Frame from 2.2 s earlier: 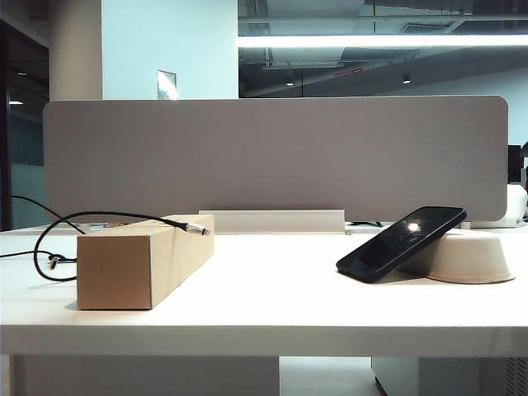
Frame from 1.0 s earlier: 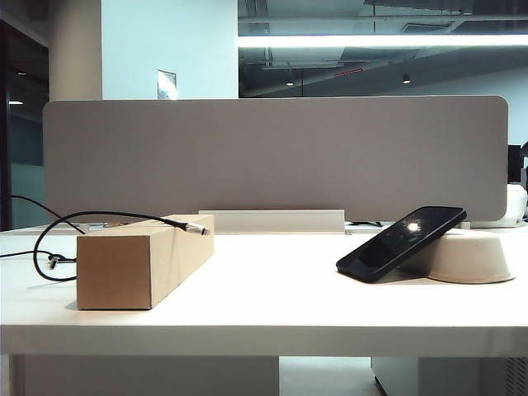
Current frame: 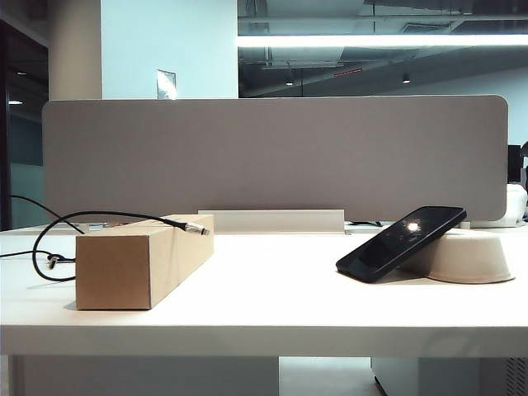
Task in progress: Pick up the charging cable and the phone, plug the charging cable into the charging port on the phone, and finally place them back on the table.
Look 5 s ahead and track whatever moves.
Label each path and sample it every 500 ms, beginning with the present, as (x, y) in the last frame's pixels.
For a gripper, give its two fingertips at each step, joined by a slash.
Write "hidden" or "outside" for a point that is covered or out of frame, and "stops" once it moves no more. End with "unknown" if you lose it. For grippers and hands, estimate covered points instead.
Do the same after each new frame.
black smartphone: (401, 243) (401, 243) (401, 243) (401, 243) (401, 243) (401, 243) (401, 243) (401, 243) (401, 243) (389, 233) (386, 221)
robot's left gripper: outside (5, 56)/(6, 55) (86, 54)/(87, 53) (146, 99)/(149, 98) (149, 118)/(159, 115) (156, 129)/(170, 128) (154, 130)/(168, 129) (151, 131)/(165, 131) (150, 131)/(164, 131) (149, 131)/(163, 131) (159, 130)/(173, 130)
robot's right gripper: outside outside (493, 148)/(504, 156) (442, 195)/(463, 218) (401, 206)/(431, 245) (398, 228)/(428, 264) (401, 248)/(433, 283) (384, 243)/(414, 276) (383, 242)/(410, 272) (390, 245)/(393, 248) (381, 238)/(383, 241)

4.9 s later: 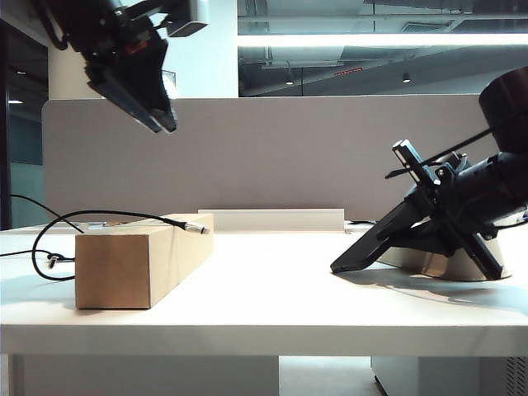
black smartphone: (388, 231) (387, 154) (394, 97) (396, 96) (395, 97) (394, 97) (394, 97) (394, 97) (395, 97) (383, 50) (371, 2)
black charging cable: (76, 233) (76, 233) (76, 233) (76, 233) (76, 233) (76, 233) (75, 233) (77, 235) (82, 228) (88, 195) (86, 162)
robot's left gripper: (156, 130)/(170, 130) (178, 161)/(186, 165) (192, 191)/(191, 202) (192, 210)/(187, 222) (207, 226)/(201, 241) (199, 234)/(196, 243) (190, 234)/(186, 243) (191, 236)/(190, 238) (197, 228)/(197, 230) (240, 143)/(241, 143) (261, 38)/(262, 35)
robot's right gripper: (381, 240)/(384, 244) (380, 138)/(382, 141) (396, 102)/(399, 105) (398, 101)/(400, 105) (396, 104)/(398, 107) (395, 103)/(397, 106) (395, 103)/(397, 106) (395, 103)/(397, 106) (396, 103)/(399, 106) (385, 72)/(388, 75) outside

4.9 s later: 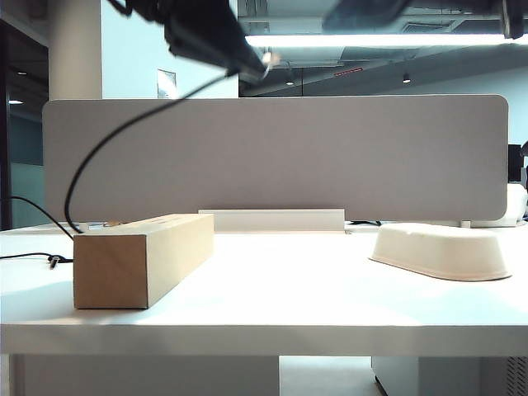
black charging cable: (92, 165) (70, 158) (70, 175) (77, 183) (87, 190) (83, 190) (86, 190) (74, 190) (68, 190) (73, 191) (80, 191)
robot's left gripper: (259, 71)/(260, 69) outside outside outside outside outside outside outside outside outside outside

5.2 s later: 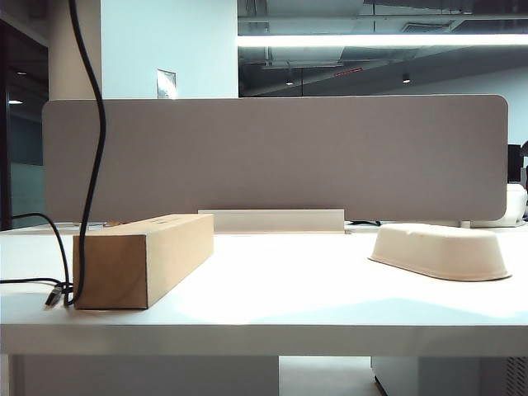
black smartphone: hidden hidden hidden hidden (401, 168) (415, 201) (426, 230) (426, 241) stops
black charging cable: (82, 191) (100, 196) (86, 194) (102, 202) (152, 229) (150, 244) (147, 260) (144, 272) stops
robot's left gripper: outside outside outside outside (173, 10)/(173, 9) (172, 8)/(172, 7) (170, 1)/outside outside outside outside outside
robot's right gripper: outside outside outside outside (390, 179)/(393, 183) (421, 227)/(424, 230) (414, 237)/(431, 256) (407, 238)/(455, 284) (491, 200)/(511, 216) outside outside

